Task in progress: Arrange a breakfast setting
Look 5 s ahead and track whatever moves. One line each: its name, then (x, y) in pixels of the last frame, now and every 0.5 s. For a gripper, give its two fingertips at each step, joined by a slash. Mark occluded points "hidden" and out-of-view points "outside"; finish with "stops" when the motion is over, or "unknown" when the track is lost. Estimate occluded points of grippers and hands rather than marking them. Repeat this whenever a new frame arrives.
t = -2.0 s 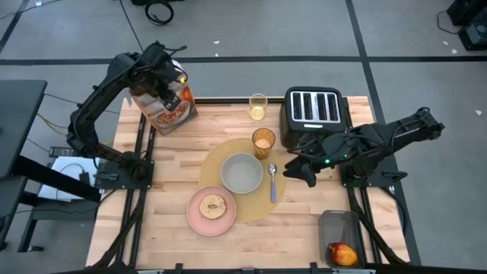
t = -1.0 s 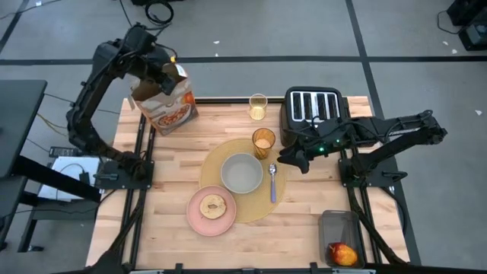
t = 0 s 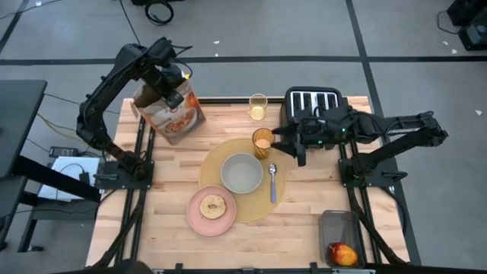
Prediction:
orange and white cereal box: (170, 107) (180, 104) (188, 111) (193, 122) (193, 119) (196, 109) (199, 98) (209, 87) (223, 78) (226, 76) (224, 83)
robot's left gripper: (174, 101)/(174, 101) (173, 99)/(173, 99) (179, 110)/(179, 110) (180, 120)/(180, 120) (185, 119)/(185, 119) (190, 117)/(190, 118) (163, 93)/(165, 107) (162, 90)/(166, 105) (190, 94)/(192, 114) (202, 91)/(203, 112) (212, 94)/(212, 114)
robot's right gripper: (270, 144)/(271, 133) (251, 134)/(253, 119) (232, 125)/(233, 109) (221, 132)/(218, 116) (219, 137)/(216, 122) (218, 134)/(216, 125) (217, 129)/(215, 121) (236, 101)/(232, 91) (247, 99)/(245, 88) (249, 100)/(247, 89) (248, 104)/(246, 93)

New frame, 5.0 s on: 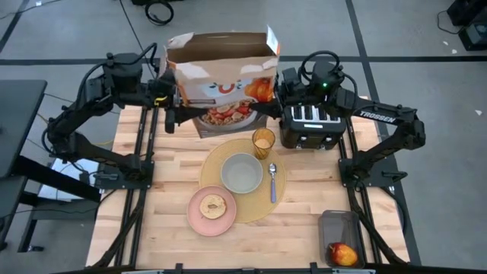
orange and white cereal box: (224, 83) (224, 76) (198, 45) (209, 39) (221, 36) (230, 36) (232, 38) (243, 62) (270, 105) (293, 154) (293, 158)
robot's left gripper: (212, 94)/(212, 114) (208, 89)/(208, 103) (192, 64)/(192, 80) (194, 51)/(194, 68) (220, 55)/(220, 71) (228, 55)/(228, 70) (228, 53)/(229, 75) (186, 66)/(187, 88) (179, 64)/(182, 82) (174, 55)/(182, 69) (187, 62)/(195, 75)
robot's right gripper: (248, 104)/(246, 93) (252, 99)/(249, 82) (278, 81)/(276, 56) (270, 80)/(264, 56) (278, 75)/(269, 48) (285, 73)/(280, 42) (285, 69)/(280, 44) (301, 85)/(291, 61) (330, 114)/(317, 93) (347, 149)/(331, 132) (338, 157)/(326, 142)

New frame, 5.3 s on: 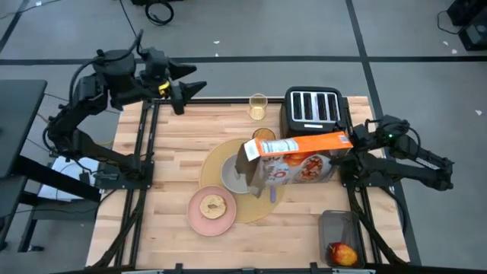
orange and white cereal box: (293, 160) (290, 155) (285, 157) (284, 158) (282, 160) (281, 158) stops
robot's left gripper: (197, 68)/(206, 82) (201, 69)/(211, 84) (201, 69)/(211, 84) (203, 76)/(212, 91) (201, 82)/(210, 97) (200, 86)/(209, 101) stops
robot's right gripper: (328, 160)/(319, 144) (318, 159)/(313, 142) (313, 161)/(308, 144) (313, 160)/(308, 144) (312, 162)/(306, 146) (309, 161)/(304, 143) stops

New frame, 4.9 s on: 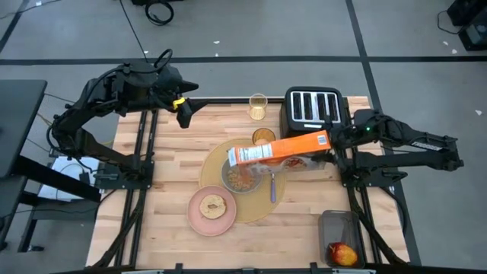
orange and white cereal box: (280, 155) (281, 154) (283, 155) (289, 153) (294, 145) (299, 131) (301, 123) (301, 122) (288, 123) (261, 117) (232, 110)
robot's left gripper: (199, 87)/(208, 102) (200, 87)/(209, 102) (215, 102)/(221, 116) (222, 98)/(226, 111) (215, 105)/(216, 118) (216, 108)/(215, 122) (264, 110)/(265, 124) (274, 118)/(276, 130) (265, 123)/(266, 123) (248, 117)/(248, 117) (219, 106)/(219, 106)
robot's right gripper: (310, 159)/(305, 141) (310, 159)/(305, 142) (313, 159)/(308, 142) (318, 159)/(313, 143) (325, 153)/(320, 137) (340, 140)/(334, 123) (333, 138)/(327, 121) (328, 136)/(324, 119) (313, 136)/(309, 120) (305, 133)/(303, 116) (306, 133)/(303, 114)

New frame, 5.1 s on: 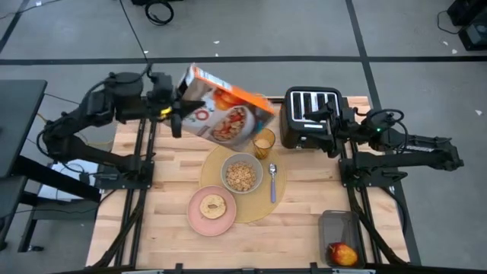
orange and white cereal box: (224, 108) (174, 117) (162, 117) (161, 103) (161, 100) (162, 104) stops
robot's left gripper: (208, 102)/(208, 102) (181, 107)/(181, 107) (180, 108)/(180, 108) (176, 94)/(176, 94) (177, 93)/(177, 93) (175, 95)/(178, 97) (175, 87)/(182, 92) (196, 95)/(202, 100) (203, 123)/(205, 132) (193, 149)/(191, 160) (191, 152)/(189, 164)
robot's right gripper: (305, 134)/(302, 115) (303, 134)/(301, 116) (303, 134)/(300, 117) (304, 141)/(299, 124) (304, 144)/(299, 127) (304, 146)/(298, 130) (304, 153)/(297, 136) (308, 171)/(302, 152) (339, 230)/(333, 211) (334, 257)/(337, 238) (329, 252)/(331, 242)

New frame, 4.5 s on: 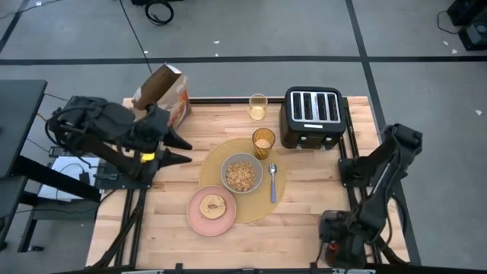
red and yellow fruit: (342, 254) (342, 254) (342, 254) (336, 248) (318, 233) (273, 210) (220, 180) (216, 156) (215, 141) stops
robot's left gripper: (193, 148)/(192, 159) (191, 152)/(189, 164) (191, 152)/(190, 164) (191, 152)/(190, 164) (191, 151)/(189, 164) (174, 134)/(173, 146) (164, 123)/(163, 135) (164, 118)/(164, 130) (164, 115)/(164, 127) (164, 111)/(166, 122) (164, 110)/(166, 122)
robot's right gripper: (334, 257)/(336, 238) (329, 253)/(332, 242) (329, 252)/(330, 246) (335, 248)/(335, 247) (333, 235)/(333, 235) (261, 211)/(261, 210) (209, 170)/(210, 169) (203, 139)/(203, 139) (208, 135)/(208, 135) (211, 136)/(211, 136) (209, 142)/(209, 142)

